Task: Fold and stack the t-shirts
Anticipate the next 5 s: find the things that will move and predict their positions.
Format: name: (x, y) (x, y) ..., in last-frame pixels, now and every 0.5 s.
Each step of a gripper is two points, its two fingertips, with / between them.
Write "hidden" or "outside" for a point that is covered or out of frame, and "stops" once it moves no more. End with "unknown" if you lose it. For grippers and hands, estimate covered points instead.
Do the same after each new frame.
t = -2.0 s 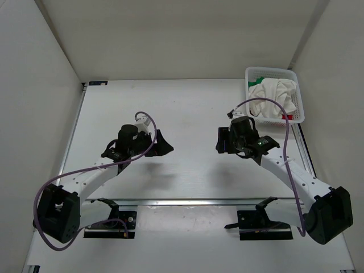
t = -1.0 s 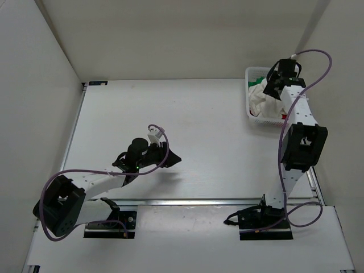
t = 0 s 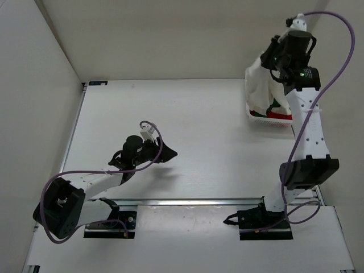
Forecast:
white t-shirt: (266, 85) (205, 91) (205, 143) (205, 143) (205, 143) (205, 143) (205, 143) (202, 125) (210, 103) (201, 160) (201, 160)
robot's left gripper: (171, 152)/(177, 153) (152, 142)/(159, 140) (145, 141)/(153, 138) (147, 146)/(155, 143) (147, 150)/(155, 147) (149, 151)/(156, 148) (149, 151)/(156, 148) (146, 148)/(153, 144) (145, 138)/(152, 135) (150, 148)/(158, 145) (145, 173)/(151, 171)
robot's right gripper: (261, 57)/(263, 57) (237, 39)/(238, 39) (226, 105)/(231, 108) (182, 141)/(185, 140) (180, 158)/(187, 156) (177, 161)/(184, 159) (179, 160)/(180, 159) (176, 67)/(177, 67) (252, 73)/(254, 72) (242, 162)/(244, 162) (239, 157)/(241, 157)

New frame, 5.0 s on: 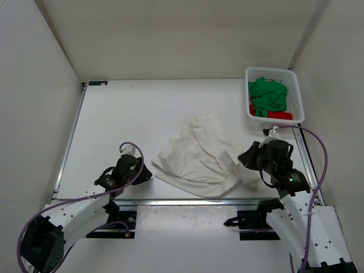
white t-shirt: (201, 160) (201, 160) (201, 151) (200, 142) (197, 132) (189, 121) (180, 110) (171, 91) (175, 121) (181, 121) (191, 124)
robot's left gripper: (145, 175)/(151, 173) (155, 175)/(161, 173) (159, 174)/(160, 173) (157, 161)/(157, 161) (112, 85)/(112, 85) (109, 91)/(109, 91) (120, 63)/(120, 63) (92, 70)/(92, 70) (111, 142)/(111, 142) (118, 129)/(118, 129) (74, 55)/(74, 55)
robot's right gripper: (239, 157)/(240, 157) (234, 157)/(235, 158) (232, 157)/(233, 158) (231, 155)/(233, 155) (259, 83)/(261, 83) (240, 83)/(242, 83) (236, 43)/(237, 44) (244, 58)/(245, 58) (234, 156)/(235, 157) (240, 132)/(241, 132) (271, 46)/(273, 45)

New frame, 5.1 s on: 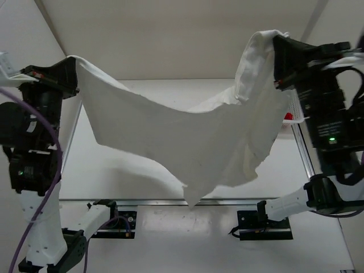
white t-shirt: (193, 125) (188, 93) (182, 61) (179, 70) (178, 112) (177, 128) (176, 125) (175, 124) (174, 123) (173, 123) (178, 128)
robot's left gripper: (72, 55)/(72, 55) (104, 97)/(104, 97) (86, 34)/(86, 34) (97, 86)/(97, 86) (106, 148)/(106, 148) (110, 149)/(110, 149) (106, 148)/(106, 148) (108, 153)/(108, 152) (106, 142)/(111, 136) (120, 157)/(124, 152) (120, 156)/(122, 151)
robot's right gripper: (267, 37)/(270, 37) (232, 72)/(234, 71) (278, 11)/(280, 11) (251, 92)/(252, 93) (238, 161)/(240, 161) (237, 159)/(238, 160) (234, 125)/(235, 125) (229, 119)/(231, 120) (228, 112)/(234, 114) (238, 142)/(245, 146) (243, 152)/(244, 153)

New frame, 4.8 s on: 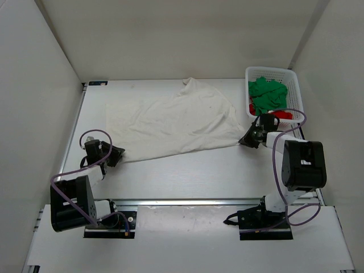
white t-shirt: (173, 123) (185, 134) (185, 134) (186, 137) (187, 139) stops
robot's left gripper: (120, 155)/(123, 150) (119, 162)/(122, 157) (150, 146)/(154, 144) (160, 152)/(165, 151) (160, 152)/(165, 151) (159, 153)/(163, 152) (159, 153)/(164, 152) (158, 154)/(163, 153) stops
robot's right gripper: (240, 141)/(242, 142) (248, 165)/(251, 168) (216, 126)/(218, 126) (216, 147)/(218, 147) (220, 163)/(222, 163) (213, 160)/(219, 159) (210, 153)/(217, 153) (211, 155)/(217, 155) (213, 154)/(214, 154) (206, 134)/(207, 134) (216, 138)/(221, 138)

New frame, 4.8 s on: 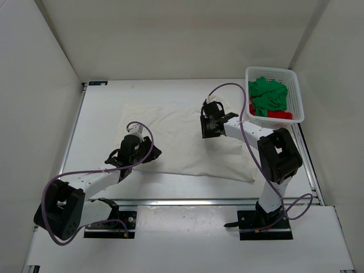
robot's left gripper: (156, 153)/(161, 151) (166, 162)/(171, 162) (191, 163)/(196, 164) (191, 166)/(197, 167) (191, 167)/(196, 168) (191, 168)/(196, 169) (180, 166)/(185, 166) (147, 157)/(152, 154) (139, 168)/(142, 166) (149, 147)/(152, 146) (143, 113)/(146, 111)
robot's right gripper: (204, 136)/(209, 136) (242, 144)/(248, 147) (235, 138)/(242, 142) (238, 143)/(245, 147) (237, 146)/(239, 148) (233, 138)/(234, 139) (238, 141)/(243, 143) (219, 155)/(221, 155) (219, 167)/(220, 167) (215, 138)/(217, 138) (210, 90)/(217, 91)

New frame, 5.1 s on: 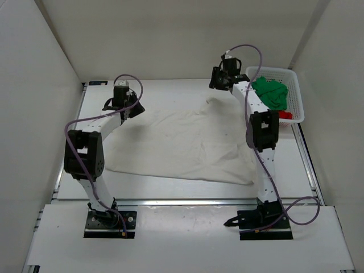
robot's left gripper: (140, 111)/(144, 110) (127, 112)/(132, 110) (123, 114)/(127, 112) (121, 114)/(125, 112) (122, 114)/(125, 112) (121, 114)/(125, 112) (118, 115)/(124, 111) (116, 104)/(122, 101) (119, 107)/(124, 105) (118, 104)/(123, 103) (123, 106)/(126, 105)
robot's right gripper: (209, 87)/(216, 88) (210, 106)/(211, 106) (198, 128)/(206, 126) (206, 109)/(215, 108) (191, 122)/(198, 120) (198, 120)/(201, 119) (202, 116)/(203, 116) (221, 104)/(222, 104) (226, 101)/(227, 101) (226, 99)/(227, 99) (224, 102)/(225, 103)

